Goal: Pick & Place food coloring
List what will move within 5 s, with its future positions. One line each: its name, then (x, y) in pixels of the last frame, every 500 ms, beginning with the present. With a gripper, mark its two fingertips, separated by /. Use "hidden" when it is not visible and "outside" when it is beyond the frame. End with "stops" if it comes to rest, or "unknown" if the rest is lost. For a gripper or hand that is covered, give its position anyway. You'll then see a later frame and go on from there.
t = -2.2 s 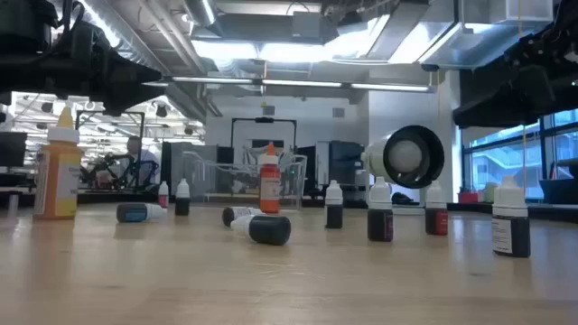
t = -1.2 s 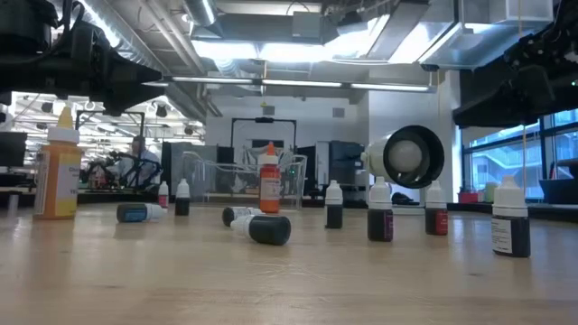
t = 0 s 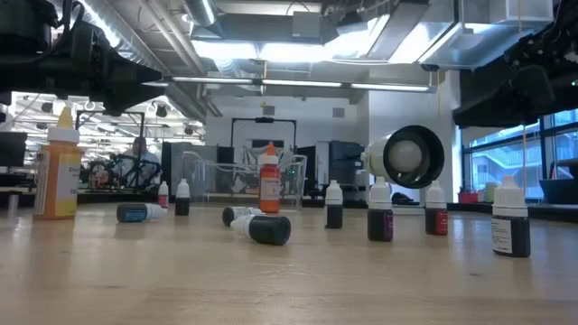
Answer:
robot's left gripper: (165, 93)/(162, 78) (165, 93)/(162, 78) (165, 93)/(162, 78) (165, 93)/(162, 78) (165, 93)/(162, 78) (162, 96)/(165, 83) (176, 72)/(175, 53) (266, 96)/(269, 87) (287, 140)/(291, 138) (272, 152)/(277, 151) (268, 153)/(275, 153)
robot's right gripper: (455, 120)/(454, 123) (455, 120)/(454, 123) (455, 120)/(454, 123) (455, 120)/(454, 123) (454, 119)/(455, 124) (454, 117)/(454, 123) (453, 116)/(454, 123) (453, 116)/(454, 123) (454, 117)/(455, 124) (453, 115)/(454, 123) (451, 108)/(452, 115)

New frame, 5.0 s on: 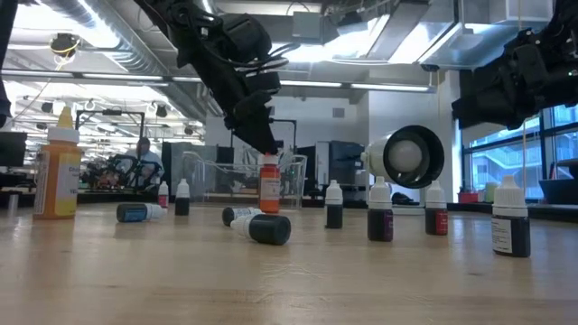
orange food coloring squeeze bottle: (269, 181) (269, 181) (269, 181) (269, 181) (268, 181) (247, 131) (223, 149) (218, 172) (218, 177) stops
robot's left gripper: (268, 153)/(275, 153) (271, 174)/(277, 175) (270, 171)/(276, 172) (272, 160)/(278, 160) (270, 162)/(273, 162) (249, 108)/(254, 108) (220, 133)/(227, 134) (216, 165)/(224, 166) (215, 161)/(224, 162) stops

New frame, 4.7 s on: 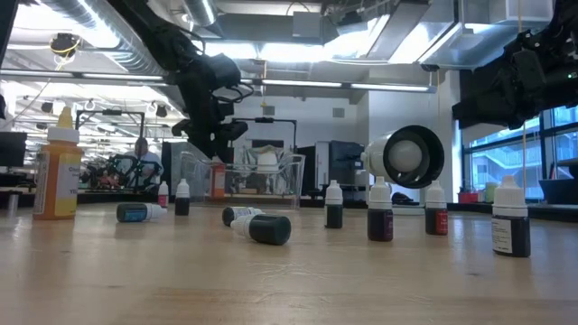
robot's left gripper: (215, 160)/(224, 161) (215, 160)/(225, 161) (229, 105)/(237, 104) (174, 110)/(179, 109) (159, 152)/(166, 153) (150, 174)/(161, 176) (156, 181)/(168, 183) (155, 187)/(166, 188) (158, 188)/(169, 190) (164, 194)/(174, 196) (164, 194)/(174, 196)

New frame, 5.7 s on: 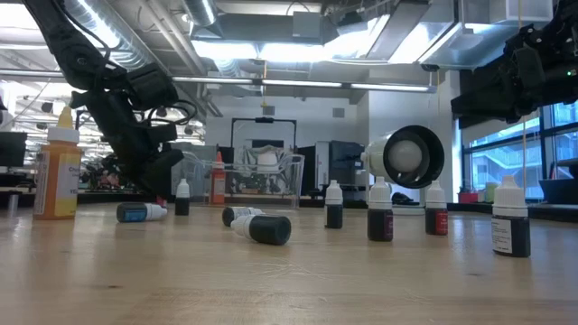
small pink dropper bottle: (162, 195) (175, 160) (189, 126) (208, 114) (237, 136) (248, 157) (247, 174) (245, 185) (244, 193) stops
robot's left gripper: (160, 197)/(167, 199) (166, 195)/(170, 195) (180, 140)/(184, 138) (214, 117)/(218, 115) (245, 148)/(249, 146) (249, 153)/(254, 153) (246, 181)/(251, 182) (245, 185)/(252, 185) (250, 163)/(256, 162) (269, 92)/(273, 89) (243, 42)/(245, 36)
robot's right gripper: (450, 105)/(451, 110) (450, 105)/(451, 110) (450, 105)/(451, 110) (450, 106)/(452, 111) (450, 106)/(452, 111) (450, 106)/(452, 111) (450, 106)/(452, 111) (450, 106)/(452, 111) (450, 106)/(452, 111) (450, 105)/(451, 110) (455, 29)/(445, 41)

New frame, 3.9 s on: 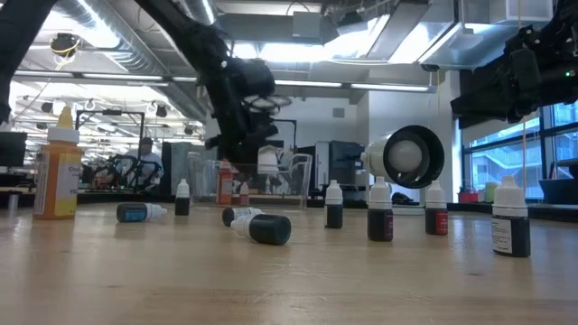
robot's left gripper: (249, 175)/(254, 175) (270, 103)/(275, 101) (247, 49)/(250, 43) (242, 41)/(243, 34) (241, 41)/(243, 35) (241, 42)/(243, 35) (241, 43)/(243, 37) (241, 44)/(243, 38) stops
robot's right gripper: (450, 106)/(452, 111) (450, 106)/(452, 111) (461, 31)/(450, 43) (400, 37)/(394, 47) (342, 143)/(339, 143) (337, 188)/(335, 185) (336, 203)/(334, 200) (332, 187)/(332, 186) (278, 89)/(280, 90) (270, 156)/(272, 156) (271, 162)/(274, 162)

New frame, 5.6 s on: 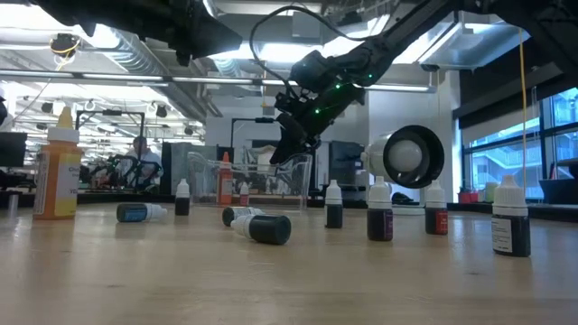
robot's left gripper: (240, 47)/(242, 42) (240, 48)/(242, 43) (240, 49)/(242, 44) (239, 50)/(242, 45) (239, 55)/(241, 50) (224, 90)/(224, 85) (227, 92)/(225, 84) (229, 101)/(226, 92) (227, 139)/(221, 134) (205, 180)/(197, 180) (191, 202)/(183, 205)
robot's right gripper: (272, 162)/(274, 163) (272, 160)/(276, 161) (284, 74)/(281, 80) (364, 92)/(351, 99) (372, 105)/(356, 110) (372, 106)/(355, 109) stops

